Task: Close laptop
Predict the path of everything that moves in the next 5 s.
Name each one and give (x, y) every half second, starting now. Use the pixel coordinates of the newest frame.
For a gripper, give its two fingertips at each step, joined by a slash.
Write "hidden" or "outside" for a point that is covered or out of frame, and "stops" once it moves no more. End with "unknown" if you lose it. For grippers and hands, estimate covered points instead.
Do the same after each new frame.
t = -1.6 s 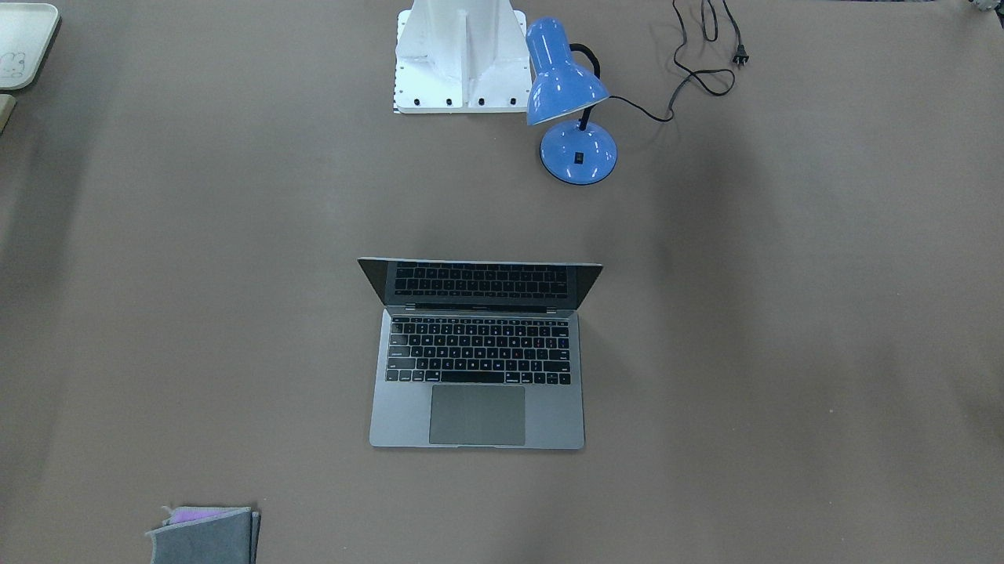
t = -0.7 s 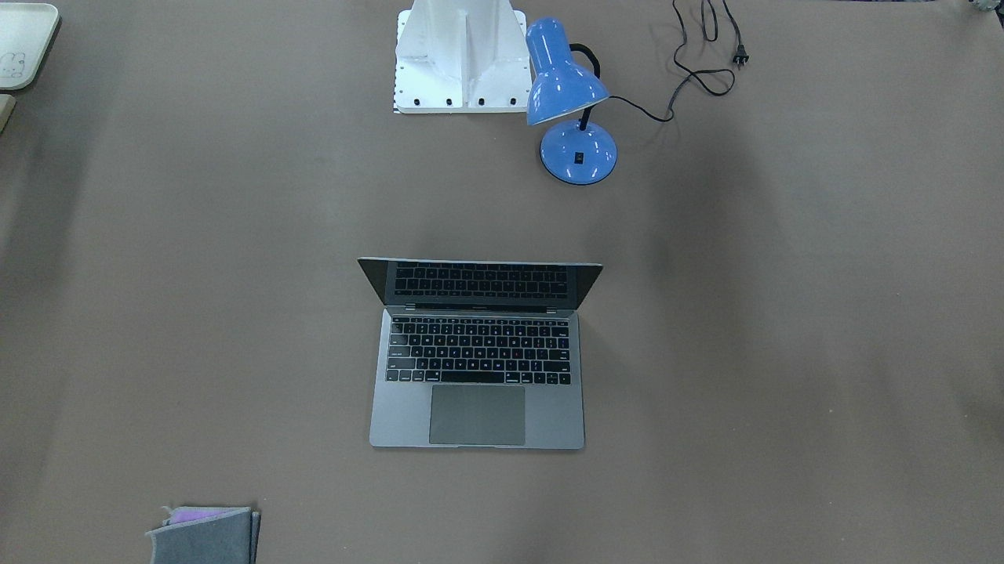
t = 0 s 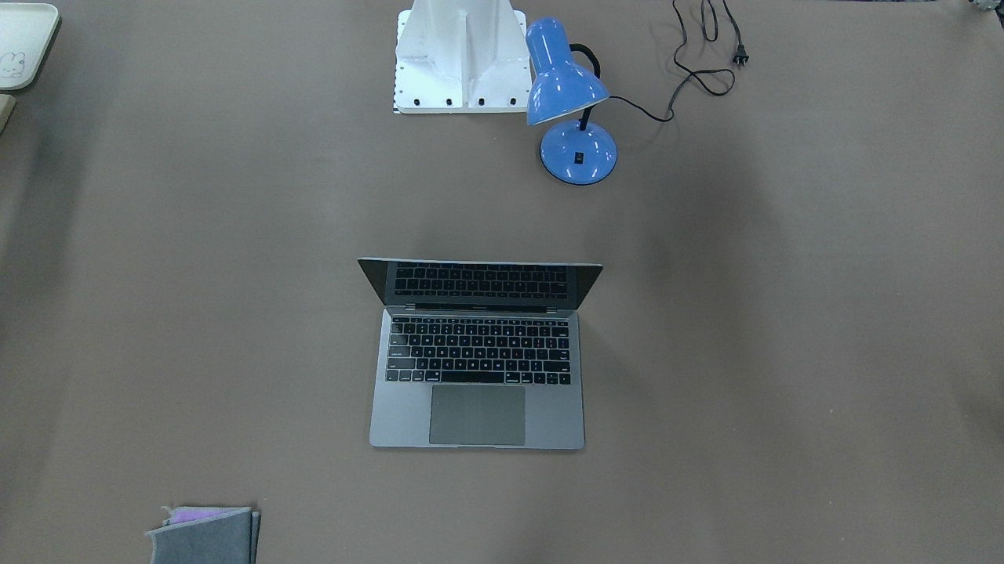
robot's left gripper: outside outside outside (934, 284)/(866, 246) (786, 267)/(728, 230) (687, 249)/(630, 218) (633, 212)/(568, 192) (609, 226)/(544, 212) (587, 240)/(535, 229) (564, 243)/(559, 242) (562, 246)/(562, 246)
robot's right gripper: outside outside outside (11, 178)/outside (135, 184)/(69, 197) (230, 175)/(163, 178) (305, 163)/(238, 158) (346, 164)/(288, 157) (369, 177)/(331, 172) (360, 184)/(360, 184) (371, 215)/(371, 215)

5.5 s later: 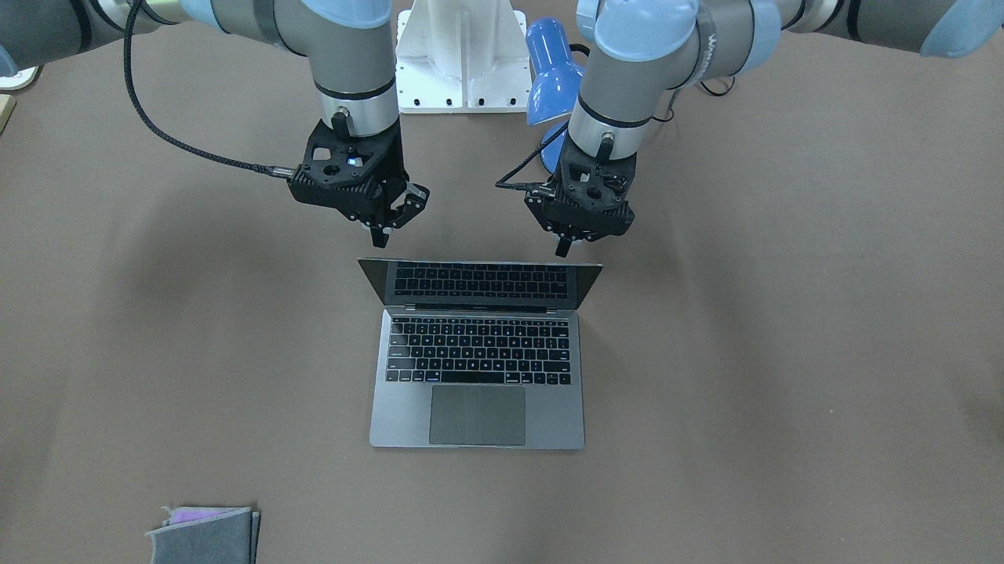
grey laptop: (479, 352) (479, 364) (478, 370) stops
robot's left gripper: (560, 255)/(560, 255) (565, 275)/(565, 275) (565, 307)/(565, 307) (565, 348)/(565, 348) (576, 378)/(576, 378) (577, 408)/(577, 408) (581, 430)/(581, 430) (577, 438)/(577, 438) (576, 438)/(576, 438) (566, 438)/(566, 438) (600, 381)/(594, 379)
robot's right gripper: (385, 246)/(385, 246) (398, 277)/(398, 277) (397, 300)/(397, 300) (394, 321)/(394, 321) (409, 361)/(409, 361) (413, 404)/(413, 404) (409, 424)/(409, 424) (403, 436)/(403, 436) (406, 439)/(406, 439) (405, 444)/(405, 444) (357, 397)/(340, 396)

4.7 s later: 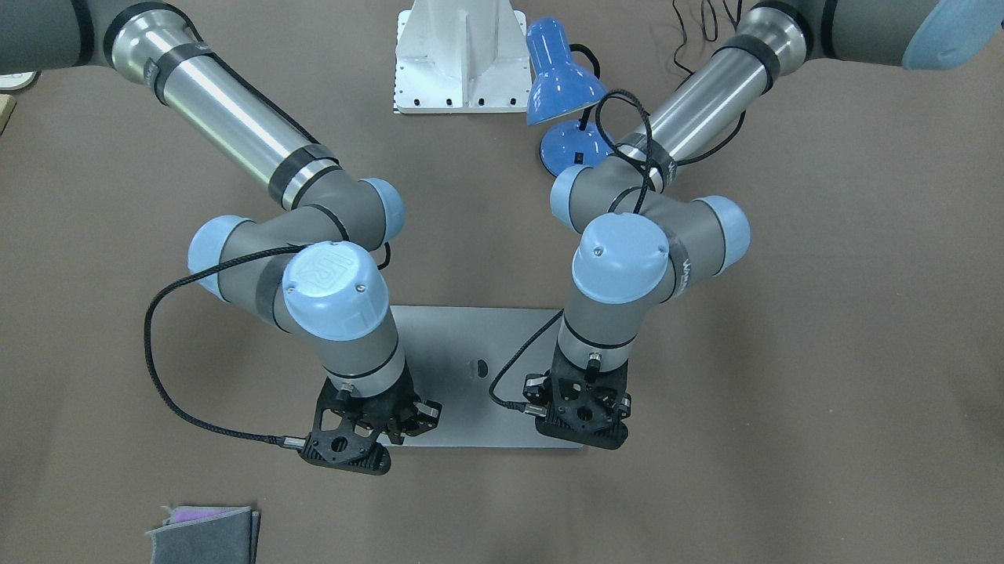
robot's left gripper: (567, 428)/(567, 428) (642, 363)/(615, 356) (856, 316)/(780, 292) outside/(975, 250) outside outside outside outside stops
robot's right gripper: (400, 436)/(399, 436) (324, 374)/(291, 374) (174, 297)/(100, 309) outside outside outside outside outside outside outside outside

